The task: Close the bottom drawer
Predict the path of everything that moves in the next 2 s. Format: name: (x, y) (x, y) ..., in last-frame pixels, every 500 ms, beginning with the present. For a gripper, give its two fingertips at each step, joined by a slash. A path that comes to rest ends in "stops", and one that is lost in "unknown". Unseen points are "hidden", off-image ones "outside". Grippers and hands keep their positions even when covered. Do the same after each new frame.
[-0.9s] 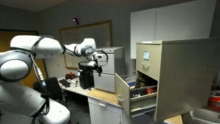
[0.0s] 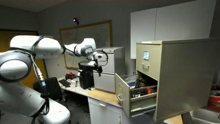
gripper: (100, 76)/(93, 75) (101, 77)/(95, 77) (103, 81)/(101, 81) (115, 83)/(115, 83) (121, 82)/(121, 82)

